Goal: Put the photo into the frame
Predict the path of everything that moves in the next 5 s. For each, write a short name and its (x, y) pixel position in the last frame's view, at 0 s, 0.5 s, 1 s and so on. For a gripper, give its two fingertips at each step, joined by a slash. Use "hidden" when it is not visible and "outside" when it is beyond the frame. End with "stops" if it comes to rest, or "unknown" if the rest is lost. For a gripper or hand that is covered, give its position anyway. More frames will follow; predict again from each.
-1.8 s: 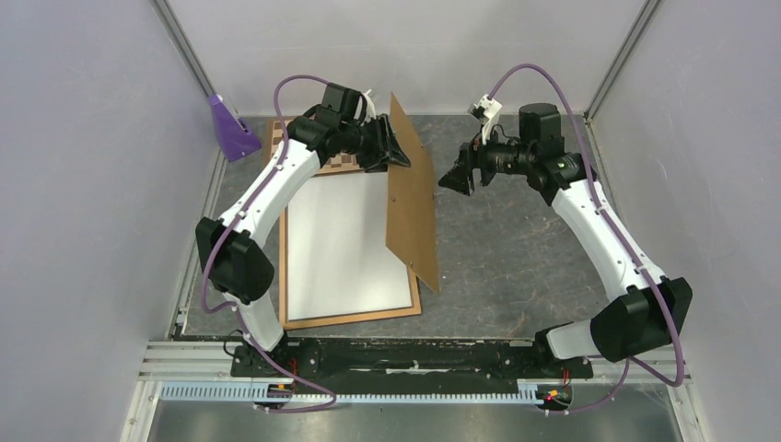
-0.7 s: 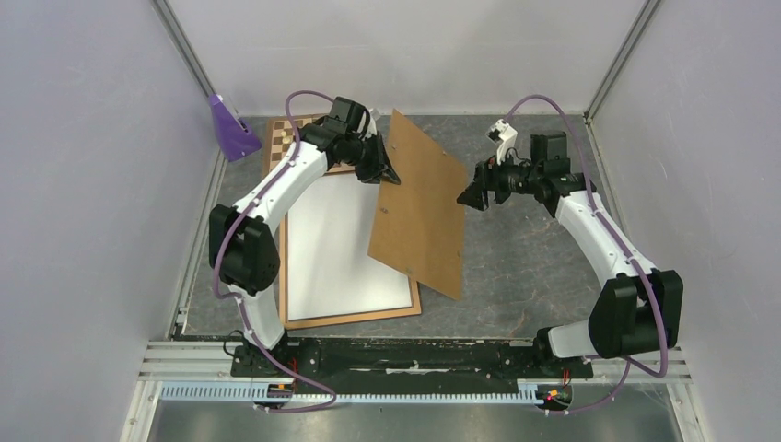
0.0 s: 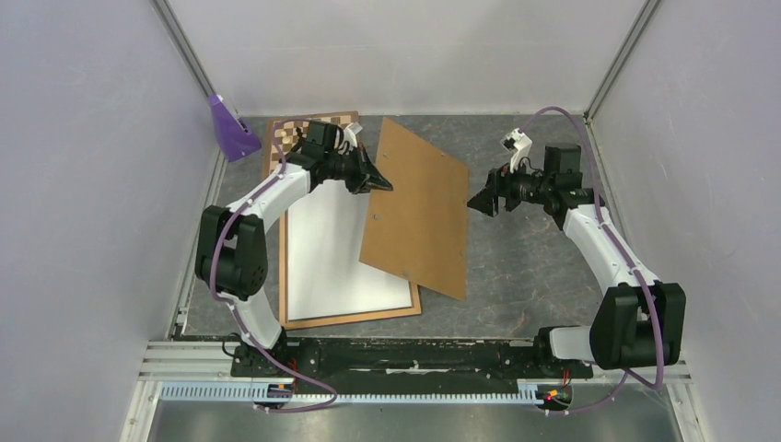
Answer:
brown backing board: (420, 212) (408, 196) (367, 191) (323, 203) (313, 213) (310, 219) (310, 219) (310, 219) (310, 219) (321, 216) (337, 212)
wooden picture frame with white photo: (347, 244) (347, 244) (347, 244) (347, 244) (347, 244) (347, 244) (347, 244) (348, 244) (368, 245) (411, 245) (438, 240)
robot's left gripper: (391, 187)/(391, 187) (371, 176)/(371, 176) (325, 180)/(325, 180) (279, 189)/(279, 189) (270, 206)/(270, 206) (270, 206)/(270, 206) (270, 207)/(270, 207) (270, 206)/(270, 206) (270, 206)/(270, 206) (277, 203)/(277, 203) (295, 195)/(295, 195)
robot's right gripper: (468, 203)/(483, 191) (469, 205)/(484, 194) (467, 203)/(482, 191) (434, 210)/(452, 195) (401, 210)/(420, 199) (400, 211)/(415, 204) (398, 210)/(410, 205) (399, 208)/(406, 205) (415, 204)/(420, 203) (464, 209)/(469, 208) (491, 204)/(495, 204)

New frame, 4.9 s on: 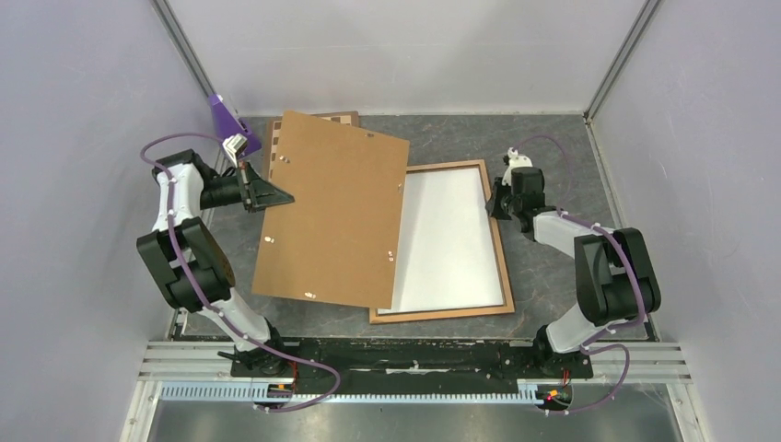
brown backing board: (334, 212) (357, 209) (382, 202) (384, 193) (390, 184) (408, 181) (426, 178) (444, 176) (449, 188) (453, 201) (456, 212)
wooden picture frame with white photo: (437, 241) (445, 237) (448, 236) (449, 237) (455, 236) (456, 232) (456, 228) stops
robot's left gripper: (293, 198)/(293, 198) (316, 190)/(316, 190) (342, 177)/(342, 177) (345, 166)/(345, 166) (351, 156)/(351, 156) (365, 142)/(365, 142) (384, 106)/(384, 106) (401, 156)/(401, 156) (412, 174)/(412, 174) (413, 183)/(413, 183) (420, 195)/(420, 195)
robot's right gripper: (488, 205)/(493, 205) (501, 206)/(505, 206) (504, 204)/(509, 205) (505, 206)/(510, 206) (511, 205)/(516, 206) (513, 197)/(517, 198) (516, 197)/(520, 198) (513, 197)/(518, 198) (511, 188)/(527, 191) (551, 177)/(568, 183) (551, 181)/(567, 187)

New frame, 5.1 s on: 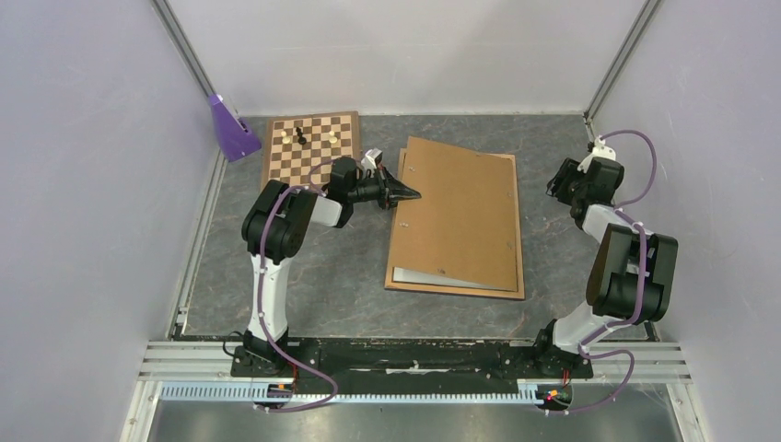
robot's left gripper: (420, 195)/(420, 195) (420, 196)/(420, 196) (420, 198)/(420, 198) (420, 199)/(420, 199) (422, 201)/(422, 201) (423, 203)/(423, 203) (421, 207)/(422, 206) (417, 212)/(423, 205) (412, 215)/(423, 207) (408, 214)/(423, 208) (406, 212)/(423, 207)
robot's right gripper: (550, 183)/(566, 189) (548, 186)/(563, 191) (548, 187)/(562, 192) (545, 189)/(560, 194) (541, 195)/(555, 200) (521, 201)/(536, 204) (517, 206)/(531, 209) stops

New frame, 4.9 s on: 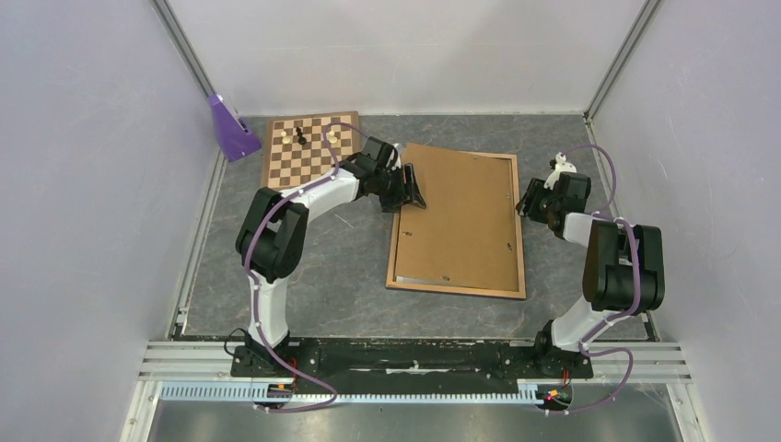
robot's left gripper: (408, 211)/(425, 206) (401, 210)/(419, 206) (399, 209)/(418, 207) (396, 197)/(415, 198) (386, 198)/(403, 204) (377, 213)/(394, 220) (375, 209)/(391, 213) (380, 213)/(395, 216) stops
robot's right gripper: (517, 206)/(531, 209) (517, 206)/(531, 209) (517, 206)/(531, 209) (515, 194)/(531, 194) (483, 195)/(498, 187) (434, 217)/(442, 205) (416, 229)/(424, 218) (413, 233)/(419, 223) (409, 235)/(415, 226) (405, 240)/(410, 232) (404, 244)/(408, 237)

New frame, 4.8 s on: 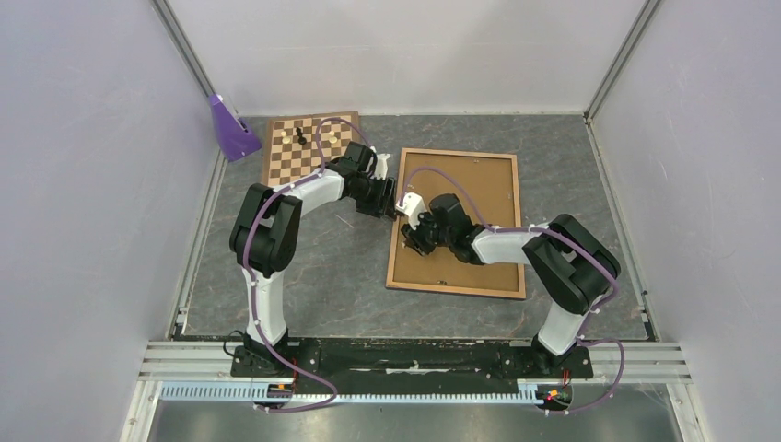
robot's right gripper: (405, 243)/(409, 235) (402, 245)/(407, 238) (400, 243)/(405, 236) (401, 239)/(405, 233) (399, 241)/(406, 232) (410, 224)/(419, 214) (468, 227)/(479, 217) (489, 233)/(500, 223) (503, 243)/(514, 234) (507, 241)/(519, 231) (509, 240)/(521, 231)

